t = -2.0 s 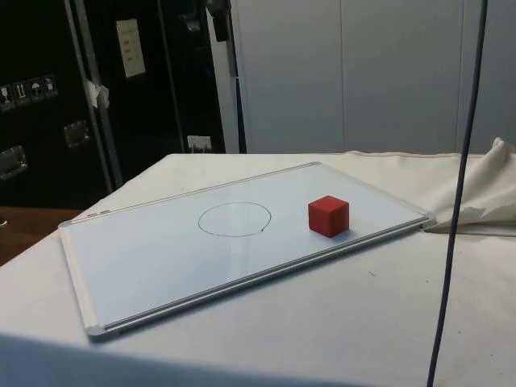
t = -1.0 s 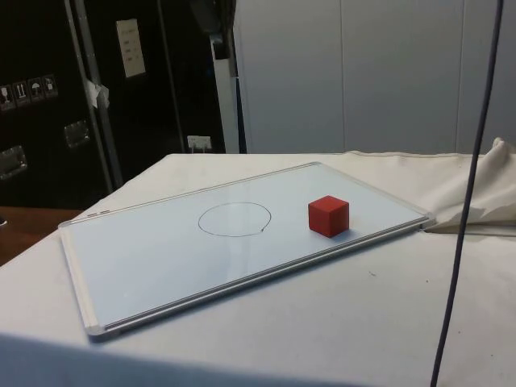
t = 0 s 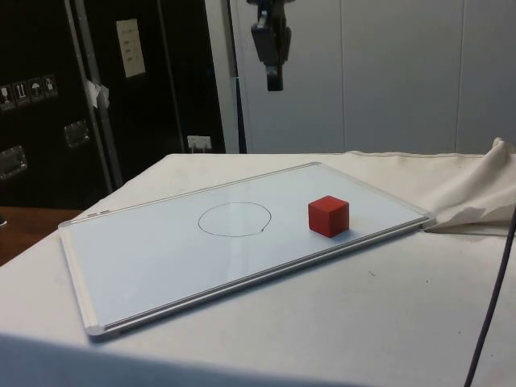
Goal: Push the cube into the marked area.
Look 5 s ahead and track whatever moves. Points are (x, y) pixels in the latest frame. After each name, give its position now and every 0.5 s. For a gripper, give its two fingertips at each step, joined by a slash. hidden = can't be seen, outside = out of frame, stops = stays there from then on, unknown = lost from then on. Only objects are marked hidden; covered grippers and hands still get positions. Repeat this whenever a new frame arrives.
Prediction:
red cube: (329, 216) (329, 216) (329, 216) (329, 216) (329, 216) (329, 216) (322, 216) (315, 216) (314, 216) (310, 215) (306, 215)
black robot gripper: (275, 90)/(276, 89) (308, 114)/(309, 113) (339, 140)/(340, 139) (366, 171)/(367, 169) (364, 191)/(364, 190) (366, 211)/(366, 209) (349, 215)/(350, 212) (337, 216)/(338, 214) (337, 220)/(338, 218) (331, 224)/(332, 221) (323, 228)/(324, 225)

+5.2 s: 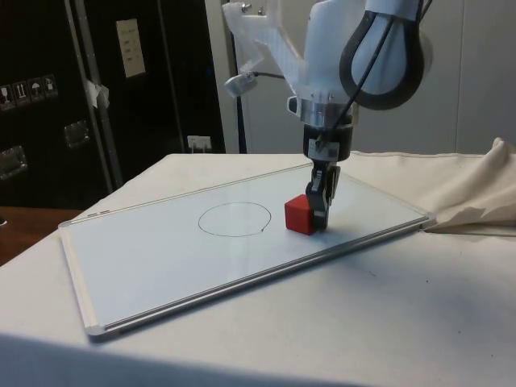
red cube: (304, 214) (295, 213) (285, 212) (277, 212) (269, 213) (263, 211) (257, 209) (251, 206) (245, 204) (242, 204) (239, 206)
black robot gripper: (319, 229)/(321, 227) (313, 220)/(314, 217) (305, 213)/(306, 211) (295, 218)/(296, 215) (284, 222)/(285, 220) (278, 220)/(279, 218) (274, 213)/(275, 211) (270, 207)/(271, 204) (260, 200)/(262, 198) (253, 196)/(255, 194) (251, 194)/(252, 192)

